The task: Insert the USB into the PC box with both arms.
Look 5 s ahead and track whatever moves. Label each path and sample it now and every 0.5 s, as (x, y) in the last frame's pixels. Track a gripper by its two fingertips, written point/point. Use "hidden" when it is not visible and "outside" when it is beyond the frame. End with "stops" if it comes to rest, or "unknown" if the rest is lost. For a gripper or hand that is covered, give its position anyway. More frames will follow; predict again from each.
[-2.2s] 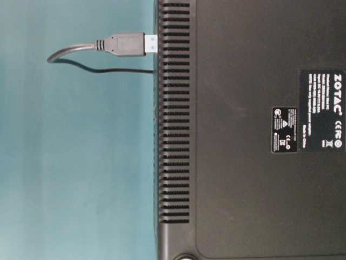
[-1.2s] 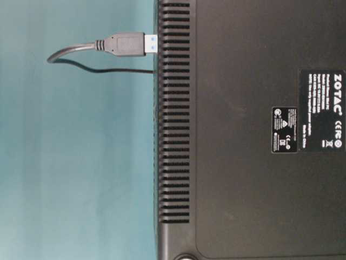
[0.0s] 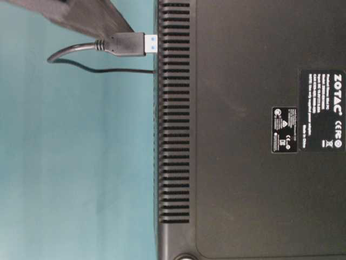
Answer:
black USB cable plug: (128, 44) (128, 44) (128, 45) (126, 57) (119, 86) (114, 113) (126, 115) (130, 114) (134, 113) stops
black robot gripper: (111, 39)/(133, 38) (126, 50)/(135, 50) (134, 52)/(137, 51) (134, 65)/(134, 64) (126, 94)/(127, 92) (120, 122)/(121, 118) (132, 124)/(133, 120) (138, 122)/(137, 119) (141, 121)/(141, 118) stops

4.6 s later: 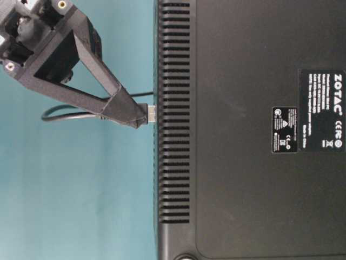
black robot gripper: (142, 123)/(141, 119) (143, 123)/(142, 119) (133, 120)/(136, 118) (124, 118)/(130, 117) (115, 115)/(124, 116) (111, 127)/(113, 123) (115, 124)/(117, 121) (119, 122)/(121, 119) (123, 121)/(124, 118) (125, 123)/(126, 119) (127, 124)/(127, 120)

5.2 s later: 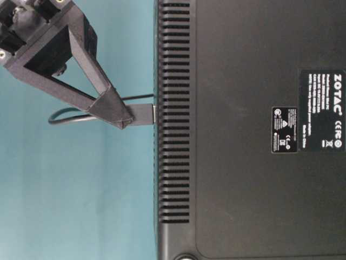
black robot gripper: (128, 124)/(128, 120) (129, 125)/(129, 121) (130, 122)/(130, 118) (122, 110)/(125, 107) (114, 98)/(119, 96) (95, 70)/(98, 68) (54, 23)/(59, 23) outside outside outside outside

